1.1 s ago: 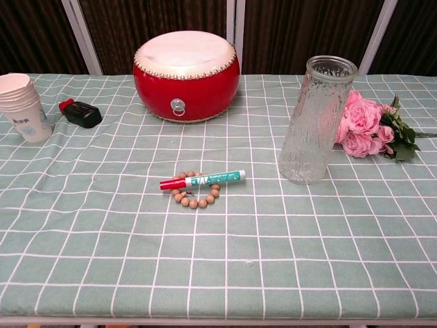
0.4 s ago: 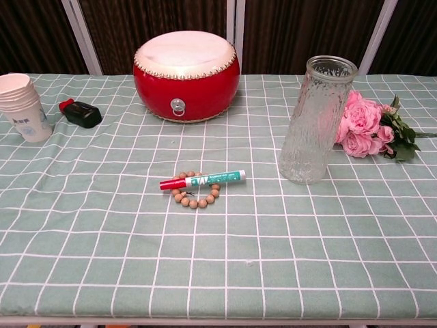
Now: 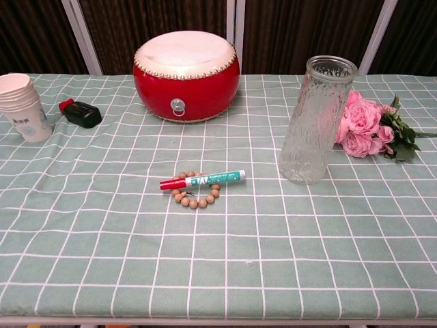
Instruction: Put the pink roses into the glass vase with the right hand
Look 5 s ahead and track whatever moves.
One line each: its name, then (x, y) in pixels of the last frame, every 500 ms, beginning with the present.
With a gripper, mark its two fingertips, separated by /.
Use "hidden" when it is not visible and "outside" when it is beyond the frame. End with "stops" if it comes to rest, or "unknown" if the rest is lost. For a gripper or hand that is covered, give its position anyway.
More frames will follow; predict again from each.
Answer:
pink rose bouquet: (376, 126) (376, 126) (377, 127) (380, 127) (386, 127) (394, 93) (413, 19) hidden hidden (314, 11) (329, 19)
right gripper: outside outside (374, 88)/(396, 140) (365, 100)/(383, 142) (370, 110)/(381, 133) (378, 76)/(388, 95) outside outside outside outside outside

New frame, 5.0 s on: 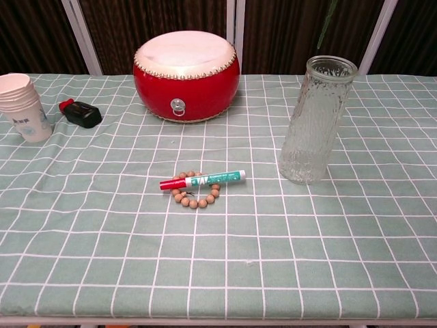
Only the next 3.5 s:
pink rose bouquet: (328, 19) (344, 20) (362, 22) (363, 33) (347, 40) (330, 42) (335, 42) (335, 42)
right gripper: outside outside outside outside (343, 11)/(342, 6) (332, 16)/(336, 11) outside outside

